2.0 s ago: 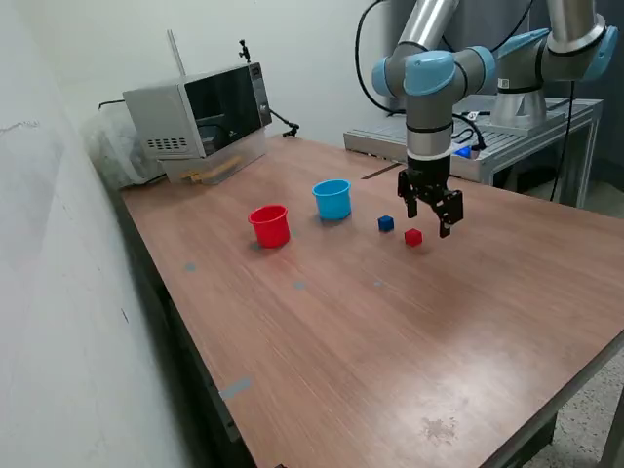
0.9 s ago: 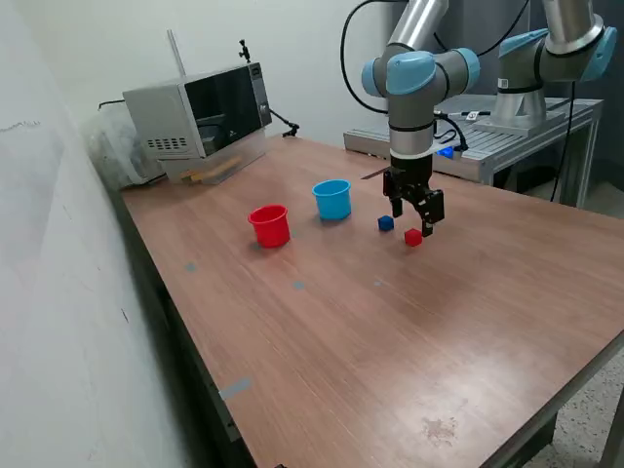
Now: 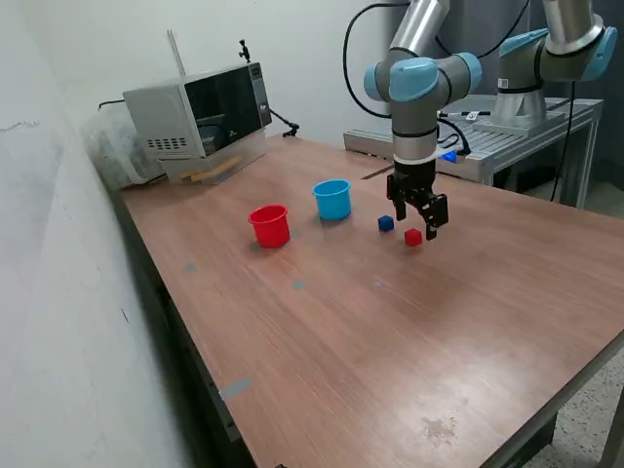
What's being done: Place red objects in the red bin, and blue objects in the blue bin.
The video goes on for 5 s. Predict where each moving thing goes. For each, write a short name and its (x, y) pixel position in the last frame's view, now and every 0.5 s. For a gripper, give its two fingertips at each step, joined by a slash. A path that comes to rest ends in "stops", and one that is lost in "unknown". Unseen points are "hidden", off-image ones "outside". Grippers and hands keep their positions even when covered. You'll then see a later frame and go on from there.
red cube: (413, 237) (413, 237) (413, 237) (413, 237) (413, 237) (406, 221) (372, 193) (311, 180) (283, 185) (276, 195) (269, 198)
gripper: (404, 219)/(432, 237) (405, 224)/(433, 243) (405, 227)/(433, 245) (403, 226)/(431, 245) (416, 240)/(416, 240) (413, 229)/(413, 229) (378, 185)/(378, 185) (301, 169)/(301, 169) (282, 188)/(282, 188) (278, 197)/(278, 197) (268, 200)/(268, 200)

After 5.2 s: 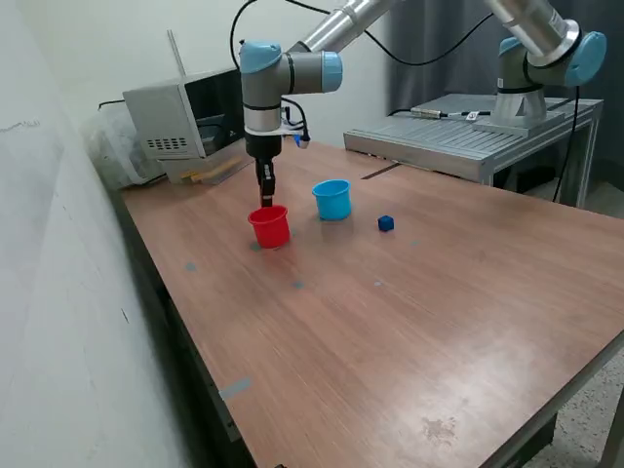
gripper: (266, 201)/(266, 201) (264, 190)/(269, 209) (279, 173)/(287, 191) (327, 158)/(342, 175) (367, 177)/(388, 192) (393, 199)/(419, 215) (391, 206)/(416, 221) (383, 210)/(407, 225) (375, 210)/(398, 225) (366, 209)/(388, 224) (367, 211)/(388, 226)

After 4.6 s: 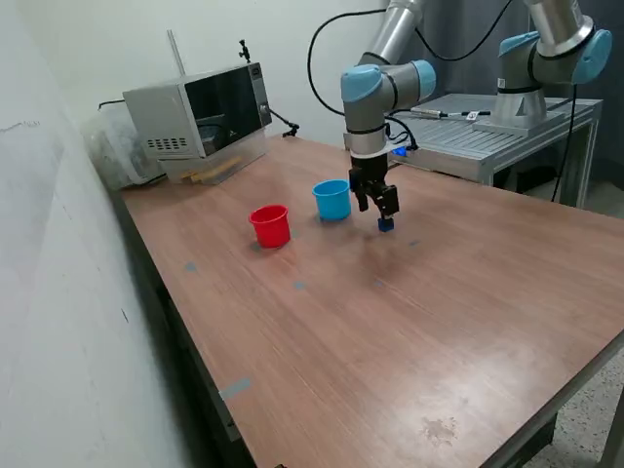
blue cube: (386, 223) (386, 223) (386, 223) (386, 223) (386, 223) (386, 223) (386, 222) (378, 207) (356, 175) (332, 163) (329, 166)
gripper: (366, 210)/(388, 225) (367, 211)/(389, 226) (369, 211)/(391, 226) (375, 211)/(397, 226) (378, 212)/(401, 227) (377, 212)/(400, 227) (388, 224)/(388, 224) (386, 214)/(386, 214) (357, 176)/(357, 176) (333, 164)/(333, 164) (332, 169)/(332, 169)

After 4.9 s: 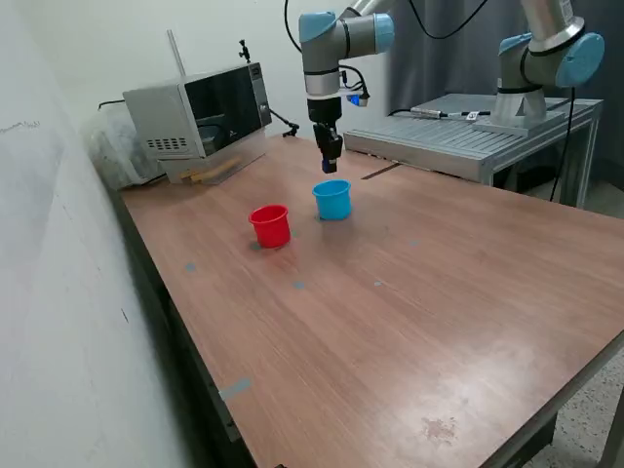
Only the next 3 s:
gripper: (331, 168)/(331, 168) (336, 175)/(336, 175) (329, 164)/(341, 177) (336, 108)/(350, 117) (429, 37)/(461, 38) (471, 19)/(508, 17) (475, 17)/(512, 15)

